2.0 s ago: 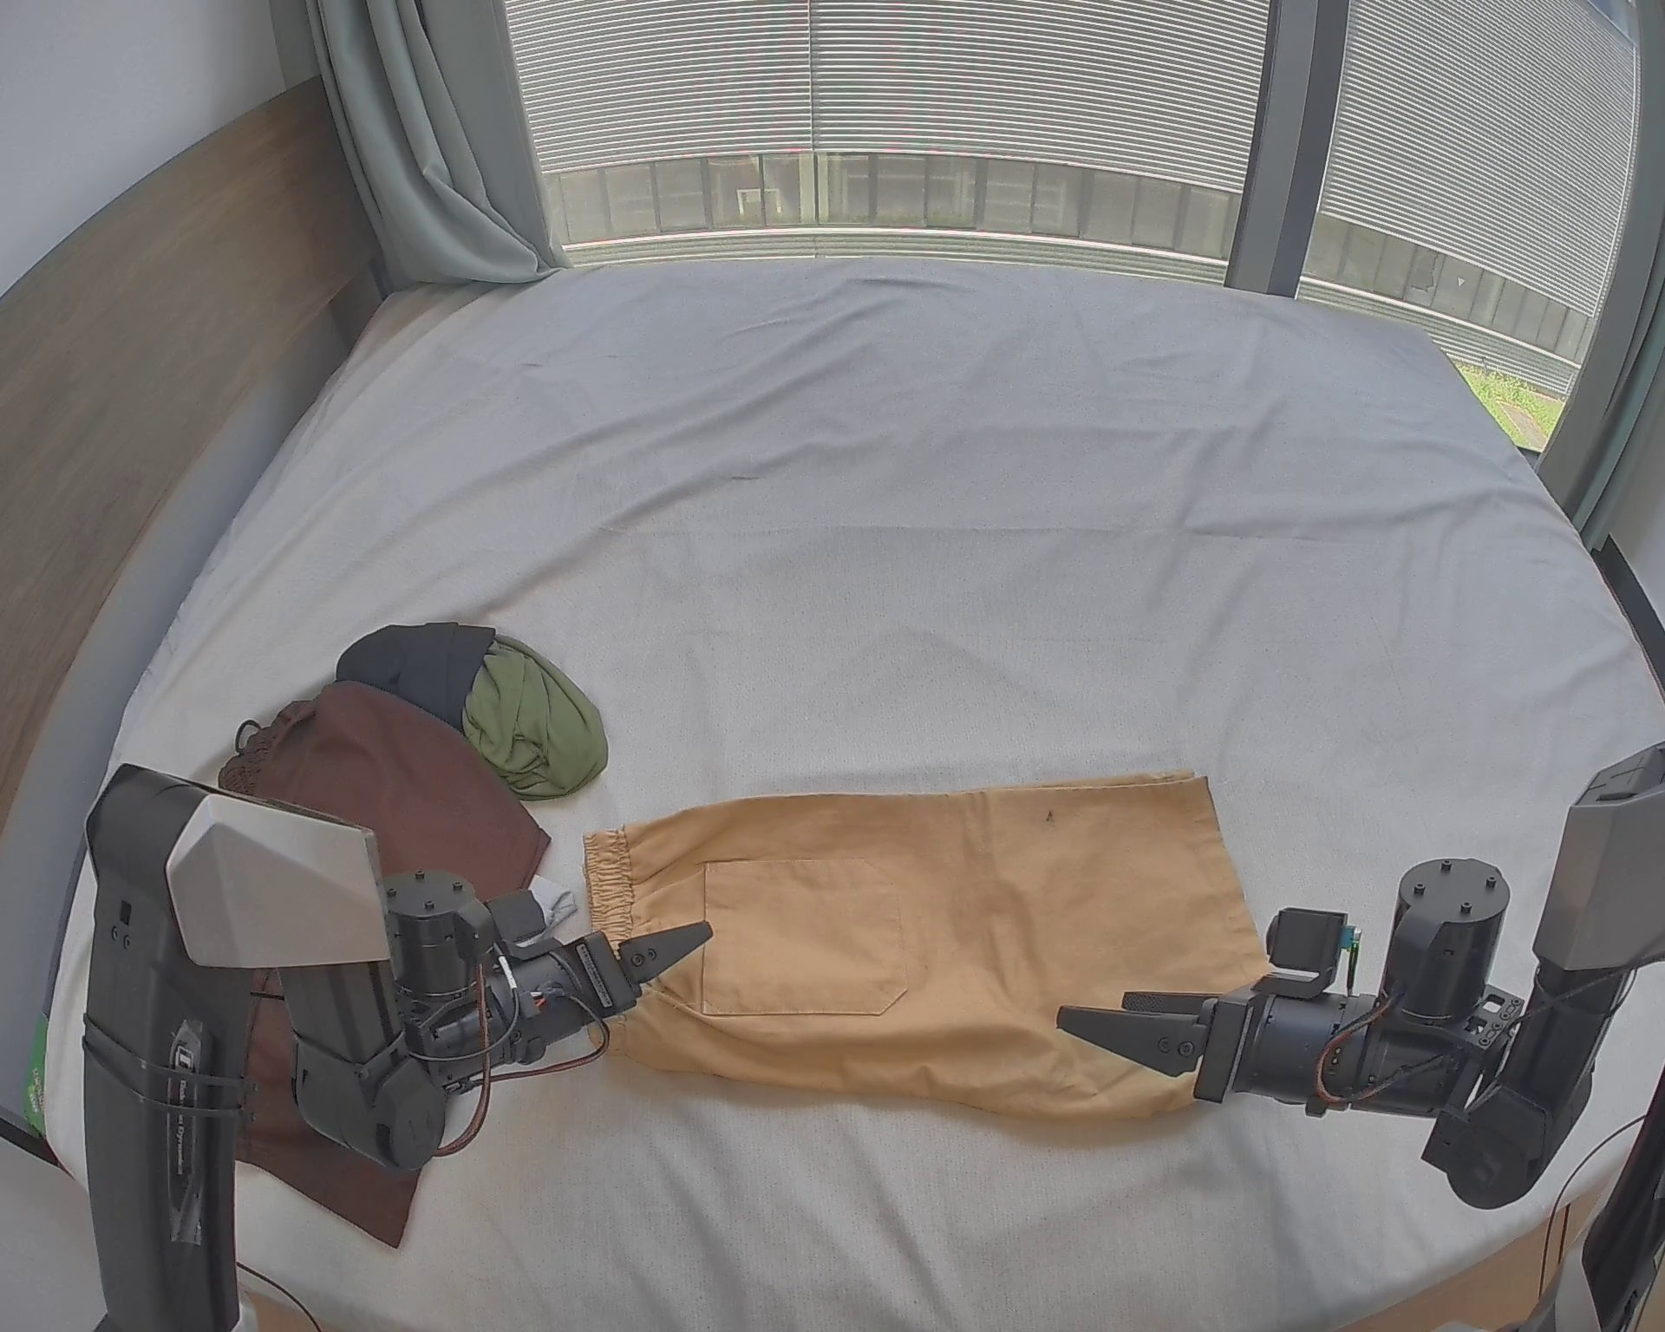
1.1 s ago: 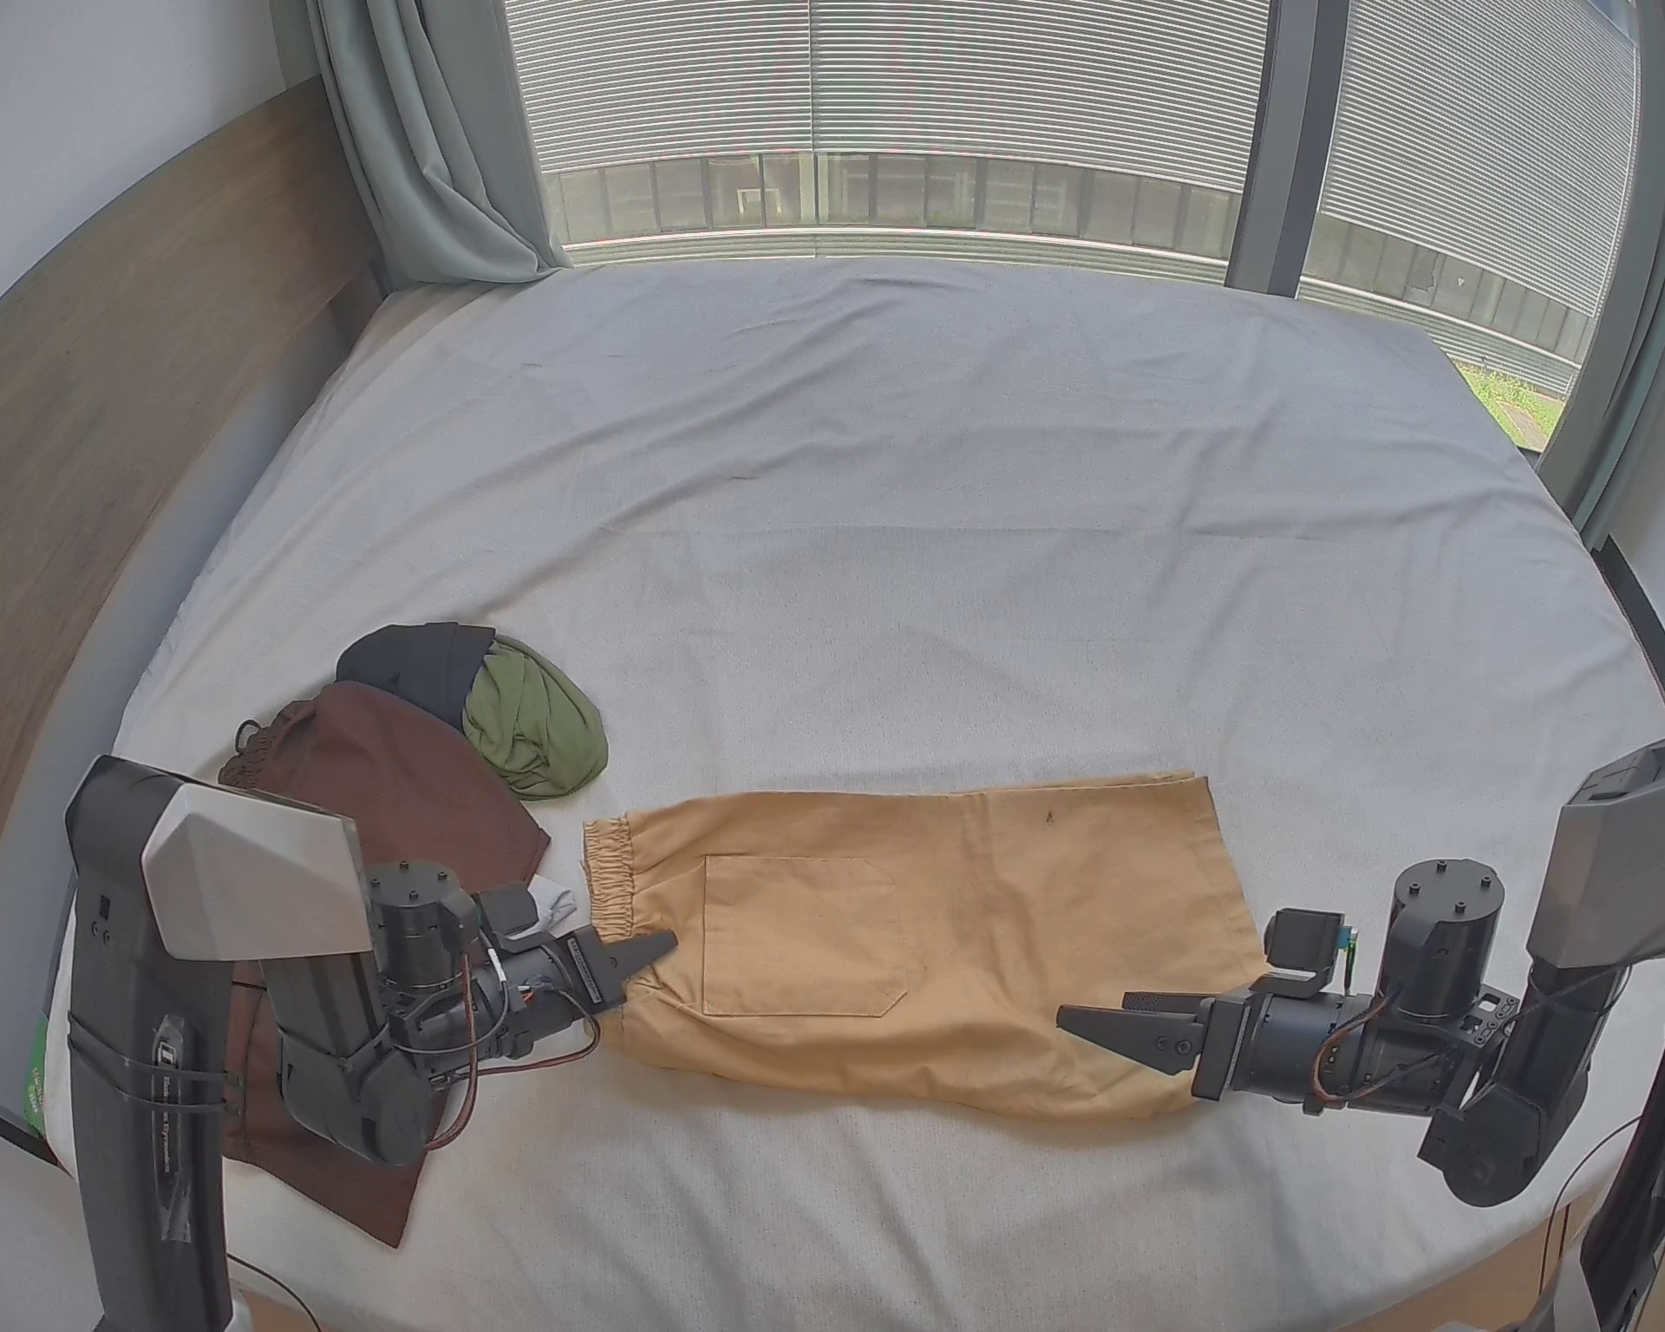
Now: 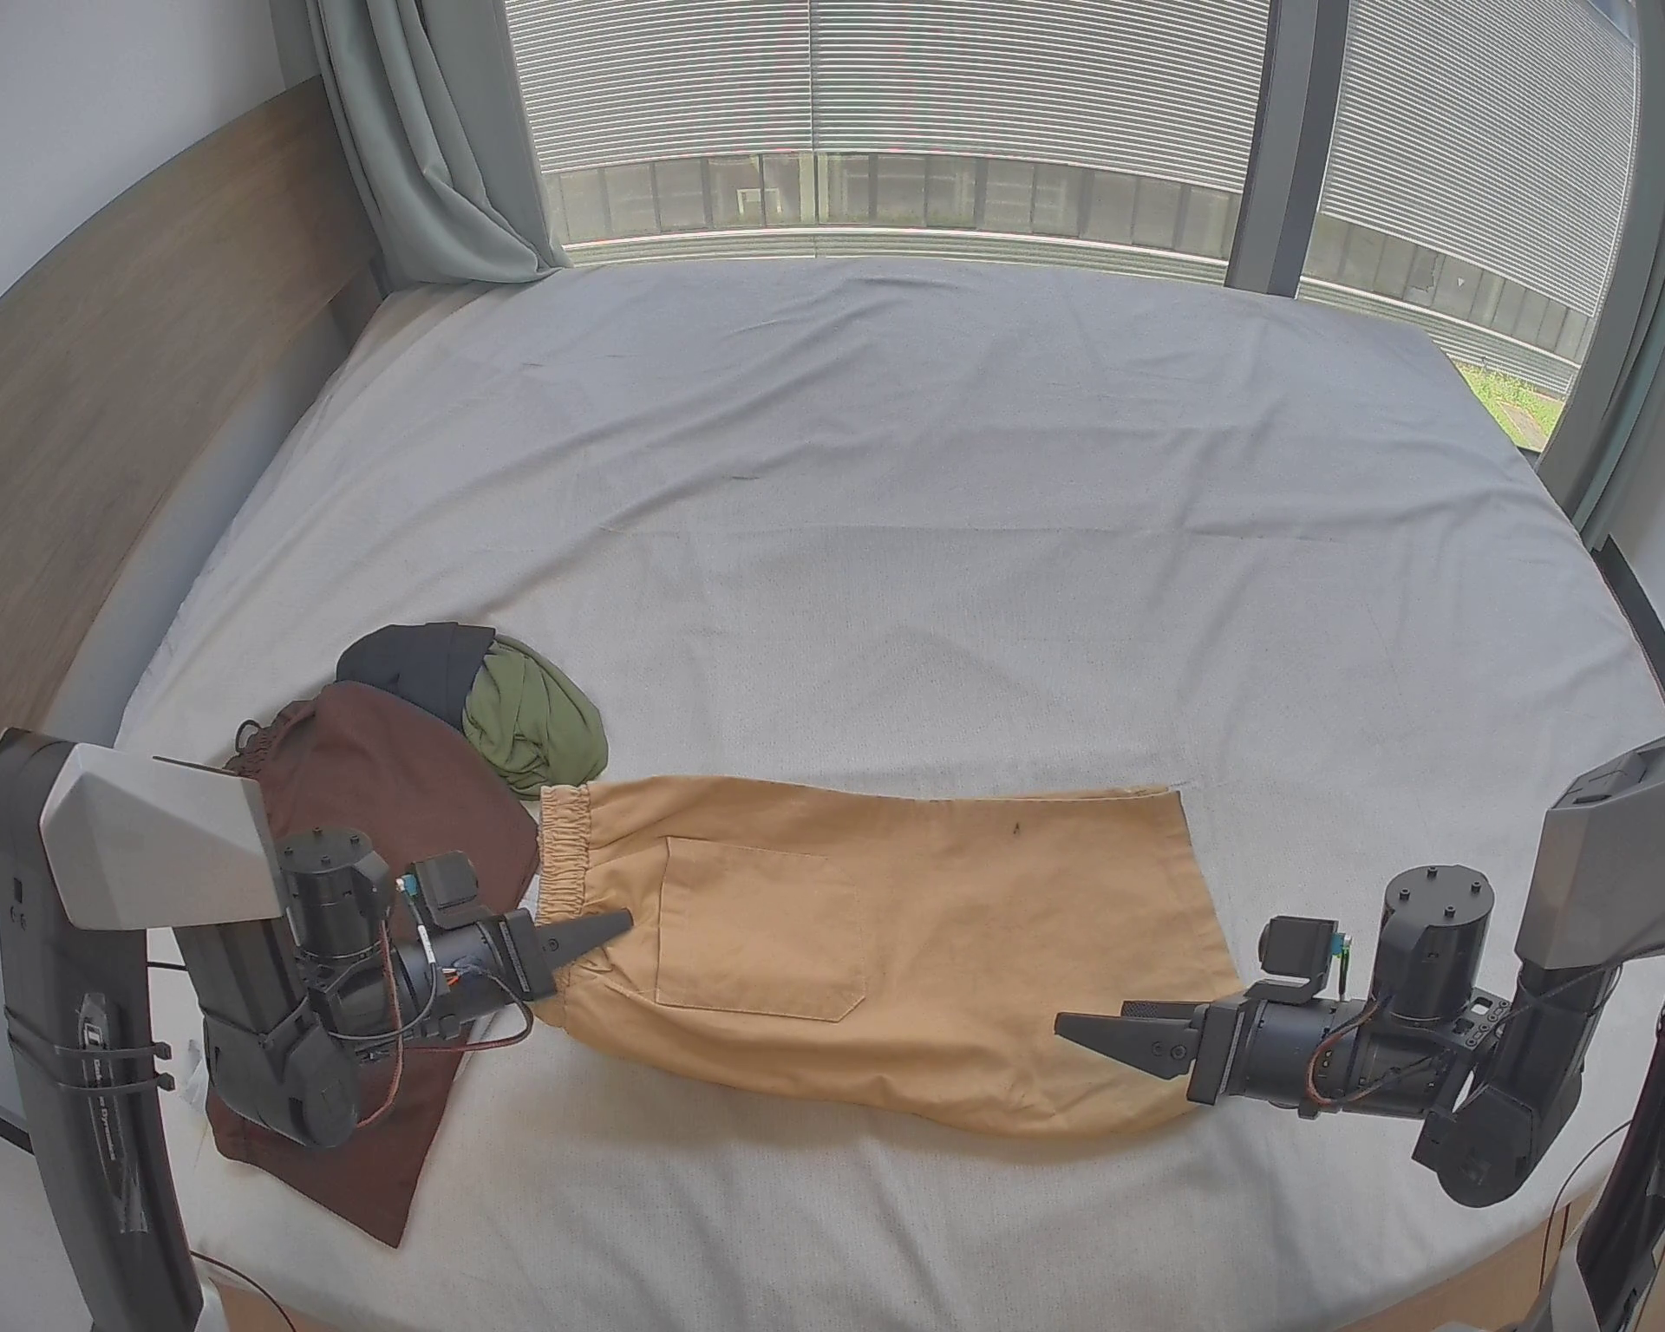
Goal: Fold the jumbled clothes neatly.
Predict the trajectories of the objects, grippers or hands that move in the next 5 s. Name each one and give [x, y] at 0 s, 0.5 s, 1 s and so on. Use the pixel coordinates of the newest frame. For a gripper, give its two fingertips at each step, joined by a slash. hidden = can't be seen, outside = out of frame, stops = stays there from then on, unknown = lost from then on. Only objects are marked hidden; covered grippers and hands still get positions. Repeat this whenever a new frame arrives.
tan shorts: [900, 947] [877, 947] [851, 947] [845, 946] [840, 944] [858, 944] [878, 944] [902, 945] [926, 947] [944, 947] [969, 953]
robot's left gripper: [620, 921]/[628, 920] [591, 904]/[597, 902] [559, 891]/[565, 889] [539, 875]/[544, 873] [569, 872]/[575, 870] [609, 875]/[616, 874] [664, 879]/[672, 878] [728, 860]/[736, 858] [784, 866]/[792, 865] [831, 866]/[839, 865] [912, 879]/[920, 878]
robot's right gripper: [1061, 1017]/[1125, 1003] [1058, 1021]/[1123, 1006] [1057, 1012]/[1122, 998] [1055, 1016]/[1120, 1000] [1055, 1016]/[1120, 1001] [1058, 1012]/[1123, 998] [1059, 1009]/[1125, 994] [1066, 999]/[1133, 983] [1076, 984]/[1143, 971] [1082, 969]/[1147, 956] [1096, 917]/[1160, 910]

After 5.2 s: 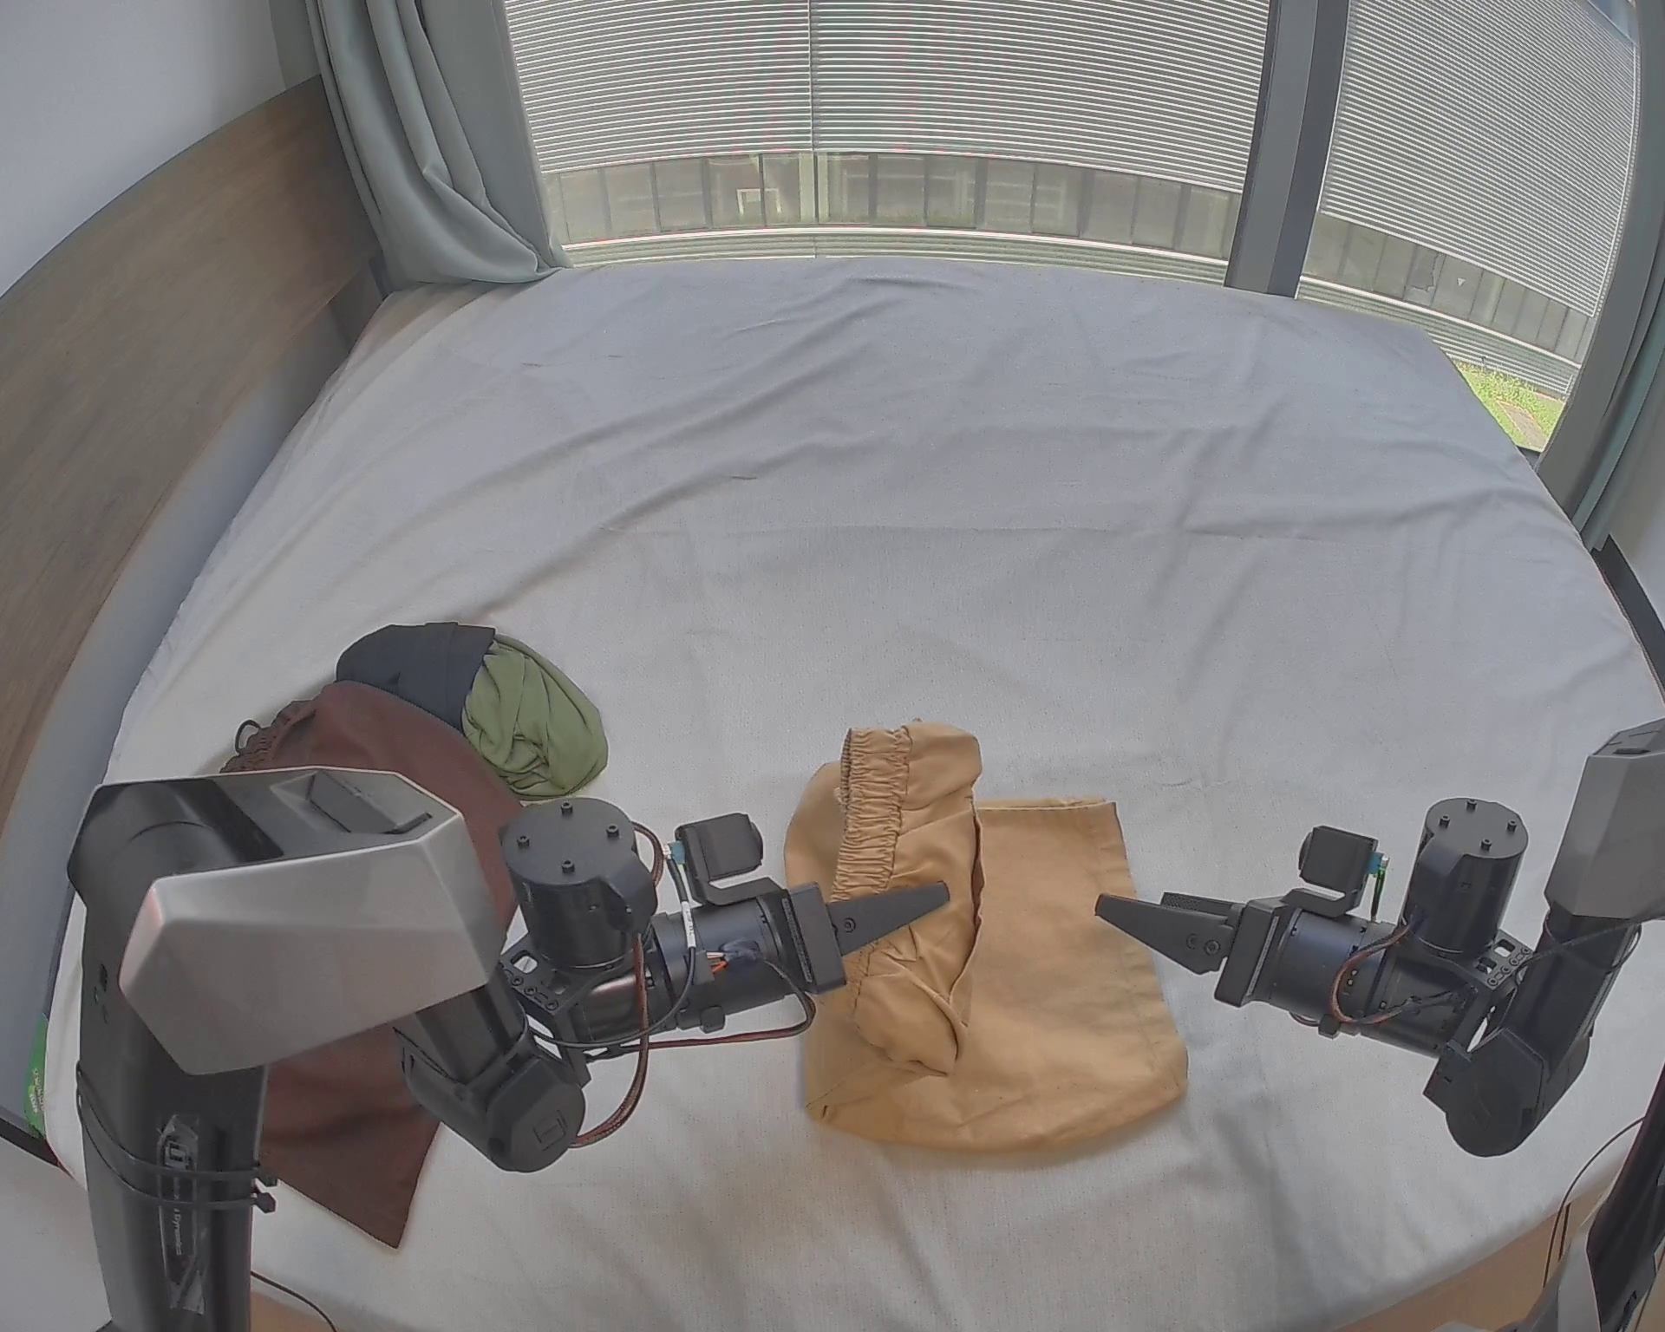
robot's left gripper: [932, 895]/[941, 894] [957, 929]/[965, 928] [961, 931]/[970, 930] [945, 940]/[990, 934] [920, 918]/[992, 906] [857, 865]/[927, 850] [704, 800]/[755, 779] [623, 793]/[674, 790] [613, 810]/[667, 810] [605, 834]/[672, 873] [587, 853]/[667, 943]
robot's right gripper: [1103, 899]/[1166, 895] [1104, 893]/[1167, 889] [1102, 895]/[1165, 891] [1103, 893]/[1166, 890] [1099, 903]/[1162, 898] [1071, 964]/[1138, 956] [1039, 1040]/[1112, 1026] [1036, 1093]/[1116, 1073] [1041, 1094]/[1121, 1075] [1074, 1056]/[1152, 1035] [1095, 1063]/[1174, 1038]

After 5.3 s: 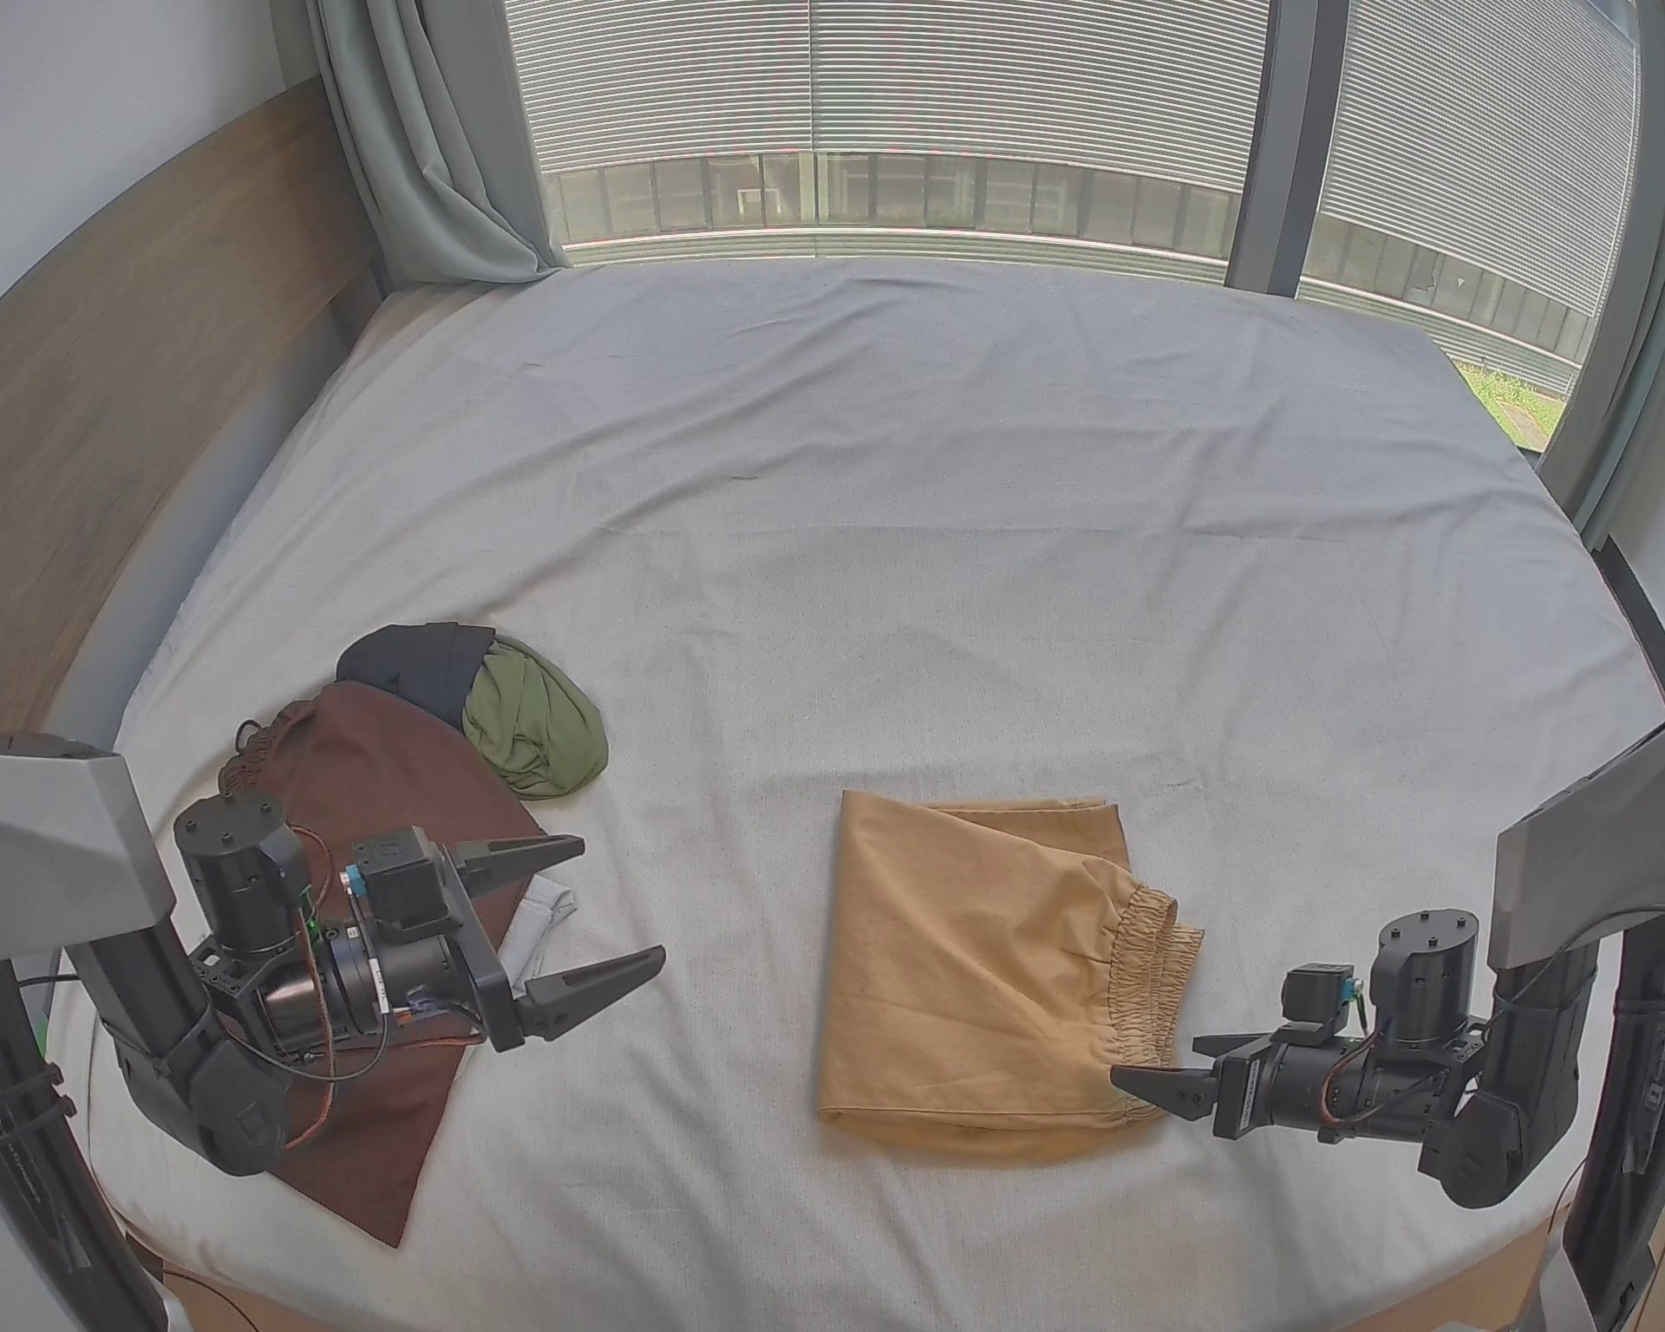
tan shorts: [999, 976] [999, 976] [999, 976] [999, 976] [999, 976] [999, 976] [997, 976] [990, 972] [979, 964] [967, 954] [958, 914]
robot's right gripper: [1115, 1068]/[1196, 1040] [1114, 1088]/[1195, 1062] [1106, 1095]/[1187, 1070] [1079, 1089]/[1159, 1074] [1055, 1066]/[1134, 1057] [1089, 1059]/[1104, 1057] [1084, 1060]/[1103, 1058] [1079, 1043]/[1098, 1040] [1057, 1006]/[1076, 1003] [1040, 978]/[1057, 973] [1028, 898]/[1044, 895]

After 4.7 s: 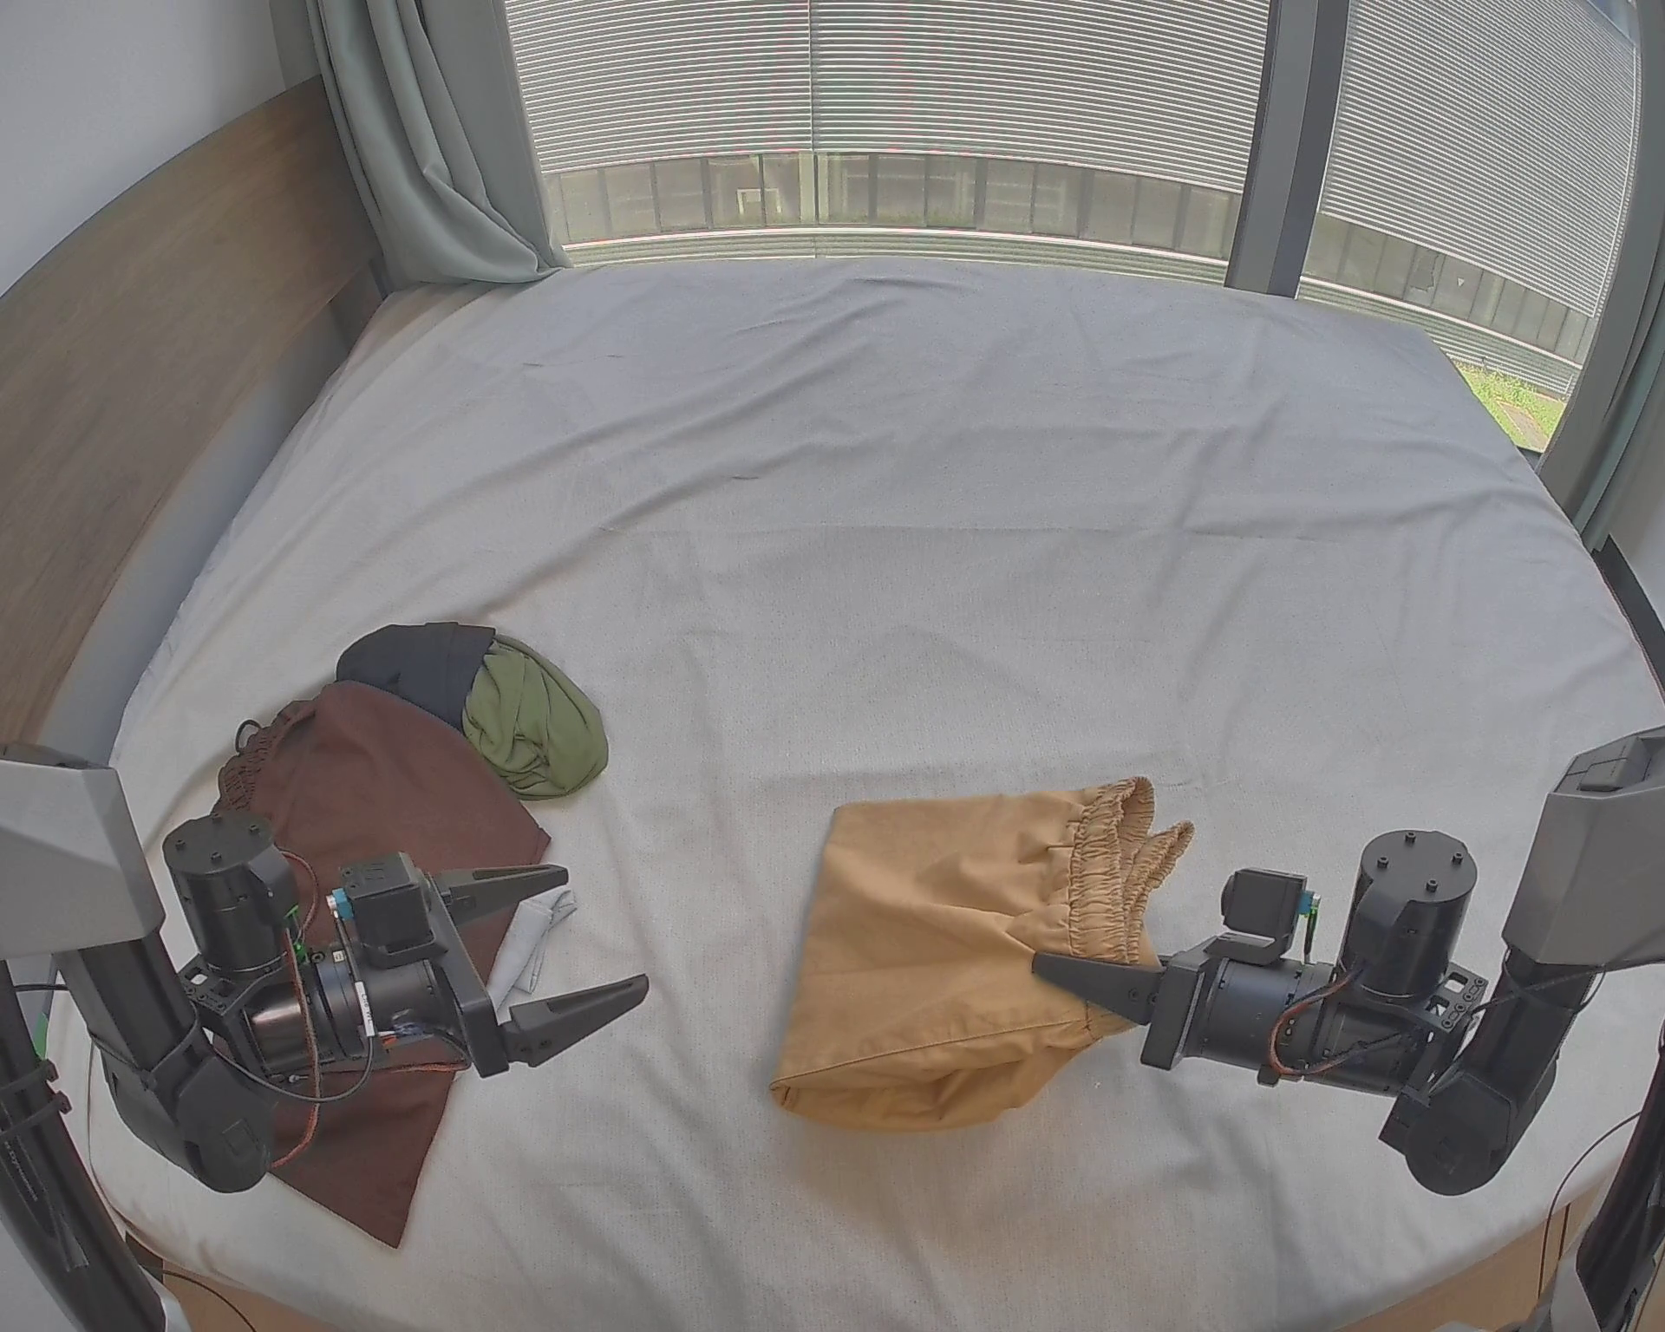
tan shorts: [963, 950] [955, 890] [947, 830] [933, 754] [914, 666] [899, 636] [902, 625] [909, 563] [905, 594] [903, 661] [913, 687]
robot's right gripper: [1038, 956]/[1054, 950] [1025, 862]/[1039, 861] [1024, 783]/[1032, 784] [1019, 638]/[1025, 643] [976, 555]/[983, 566] [959, 560]/[966, 570] [964, 552]/[971, 563] [965, 476]/[972, 487] [963, 492]/[970, 503] [975, 640]/[983, 650] [987, 728]/[996, 737]

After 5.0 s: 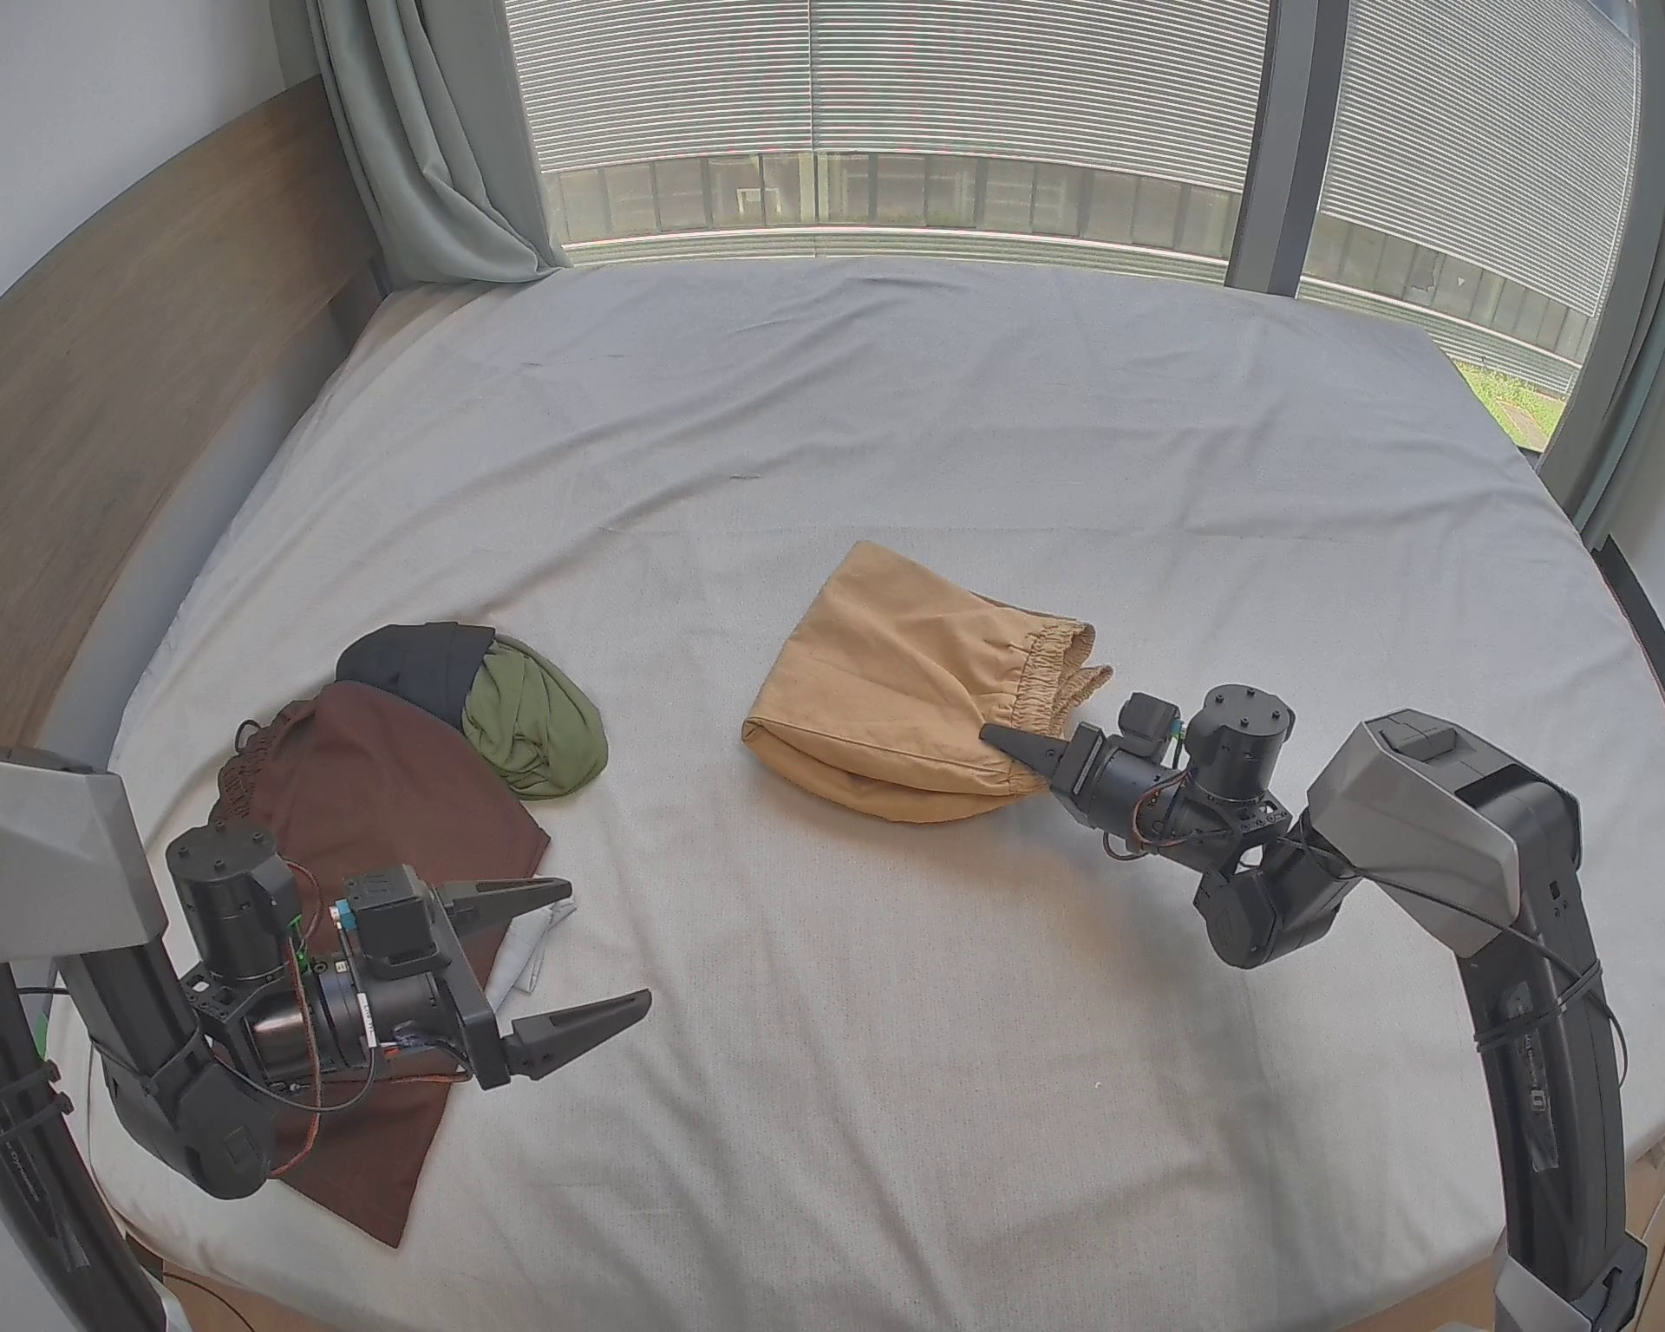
robot's left gripper: [570, 893]/[645, 1000] [572, 892]/[646, 1000] [569, 883]/[645, 991] [566, 872]/[642, 981] [564, 872]/[640, 979] [565, 874]/[641, 981] [564, 874]/[640, 981] [564, 872]/[636, 996] [625, 943]/[673, 1145] [613, 998]/[668, 1287] [383, 903]/[479, 1158]
robot's right gripper: [987, 728]/[996, 737] [978, 730]/[1008, 761] [1047, 703]/[1085, 741] [1051, 627]/[1091, 662] [1002, 659]/[1045, 690] [991, 702]/[1036, 731] [992, 692]/[1038, 722] [1056, 710]/[1102, 729] [1219, 815]/[1276, 759] [1444, 805]/[1506, 719] [1624, 819]/outside

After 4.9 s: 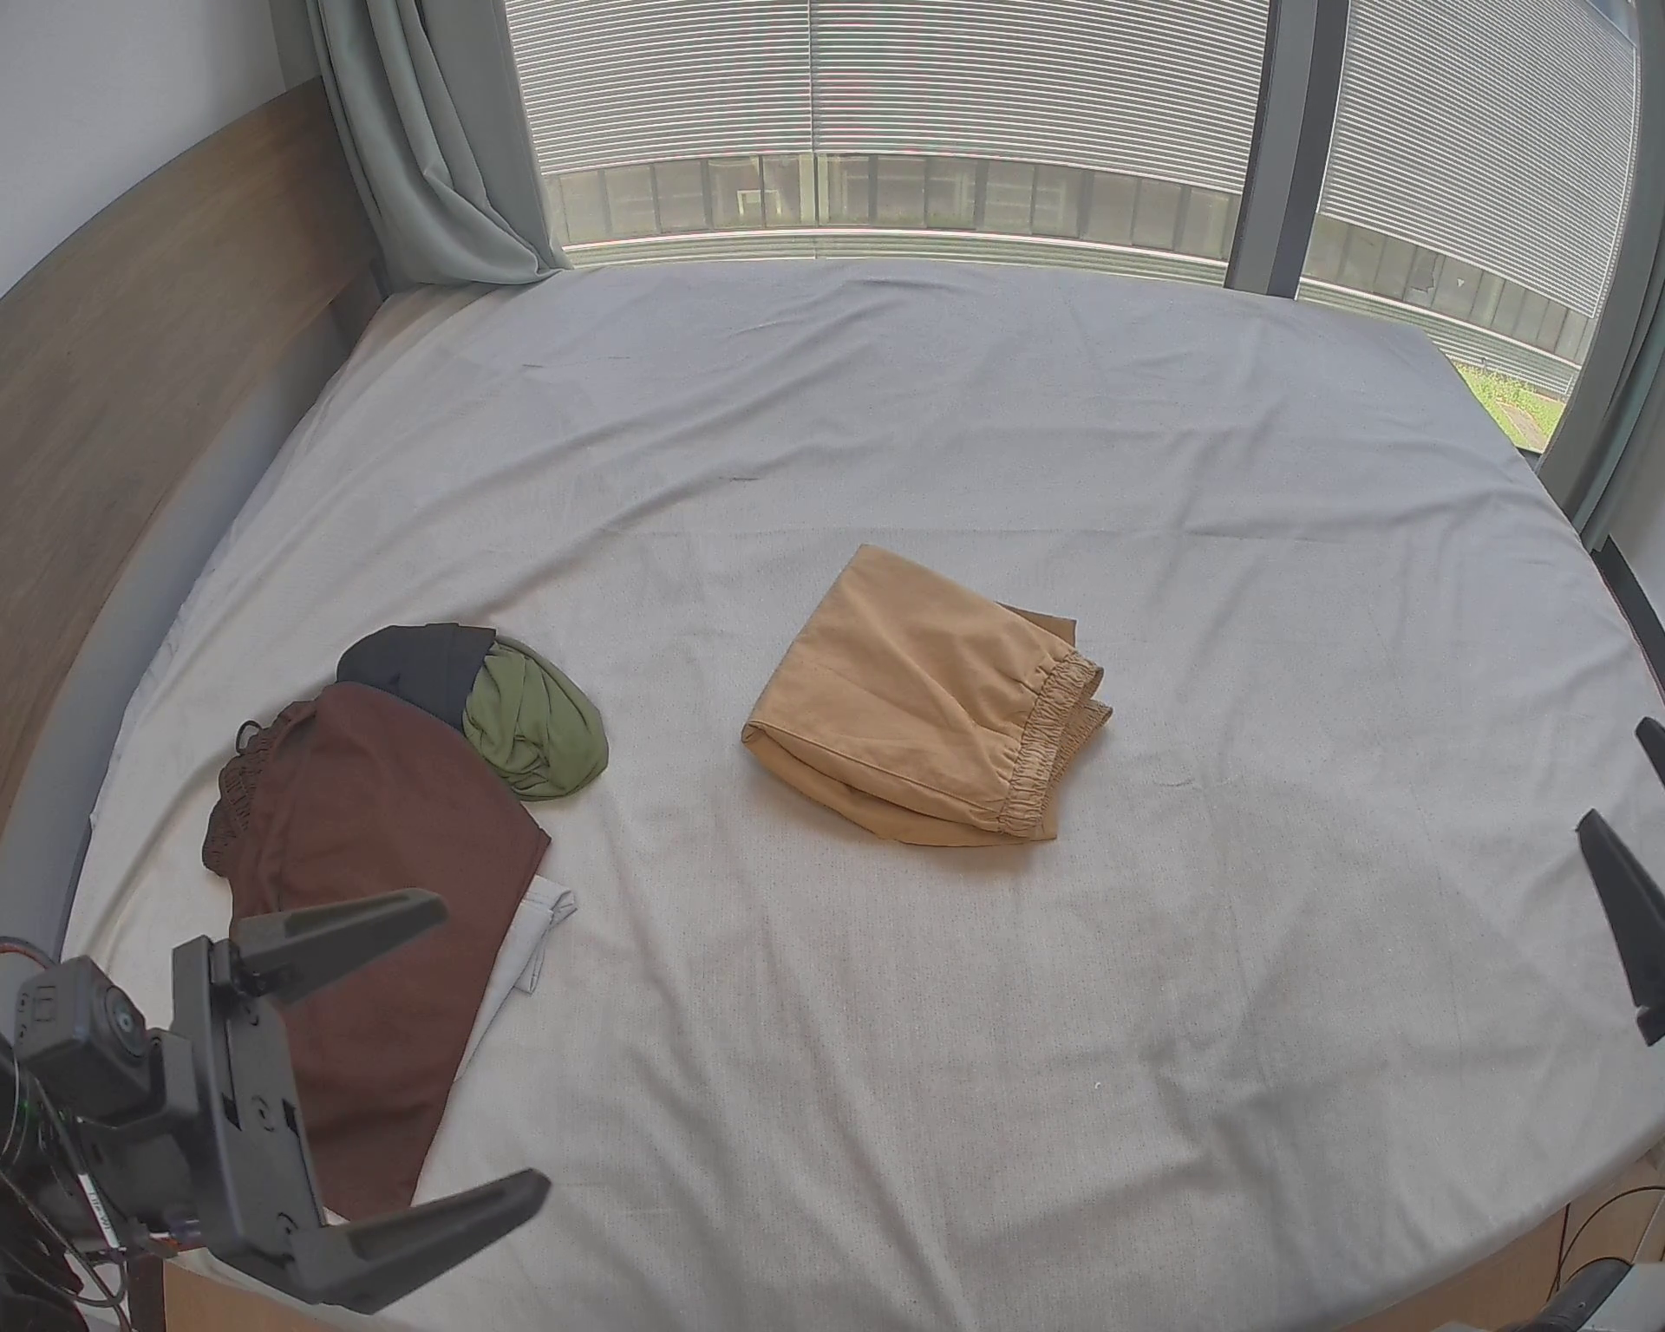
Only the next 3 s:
robot's left gripper: [432, 913]/[527, 1180] [200, 879]/[295, 1074] [127, 998]/[214, 1189] [119, 1095]/[217, 1256] [109, 1116]/[229, 1228] [70, 1101]/[185, 1178] [73, 1116]/[191, 1180]
robot's right gripper: [1597, 816]/[1650, 723] outside outside [1564, 1132]/[1650, 1034] [1601, 1081]/outside [1595, 1087]/outside [1564, 1120]/[1651, 1055]

